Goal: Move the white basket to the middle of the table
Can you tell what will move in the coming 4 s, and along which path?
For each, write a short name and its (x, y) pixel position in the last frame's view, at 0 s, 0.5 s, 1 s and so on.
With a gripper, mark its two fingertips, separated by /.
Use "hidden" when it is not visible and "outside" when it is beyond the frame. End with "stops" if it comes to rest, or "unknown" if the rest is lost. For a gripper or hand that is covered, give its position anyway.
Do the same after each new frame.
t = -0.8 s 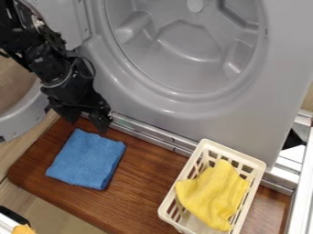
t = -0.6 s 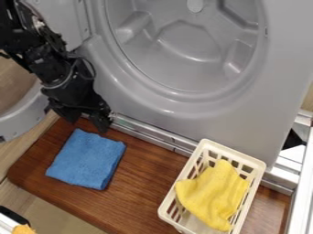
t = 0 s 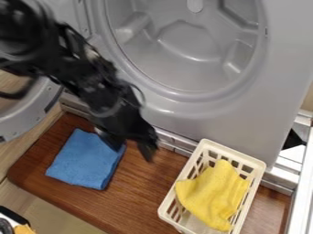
white plastic basket: (213, 192) (213, 192) (211, 191) (212, 191) (202, 190) (169, 175) (147, 168) (146, 173) (144, 179)
yellow cloth: (214, 194) (214, 195) (211, 195) (212, 196) (197, 194) (165, 178) (145, 171) (145, 178) (144, 185)
black robot gripper: (116, 150)/(149, 161) (148, 171)/(176, 181) (168, 183)/(187, 192) (174, 186)/(186, 192) (167, 181)/(176, 186) (133, 166)/(143, 170) (112, 160)/(124, 165) (108, 169)/(127, 173) (105, 178)/(130, 182)

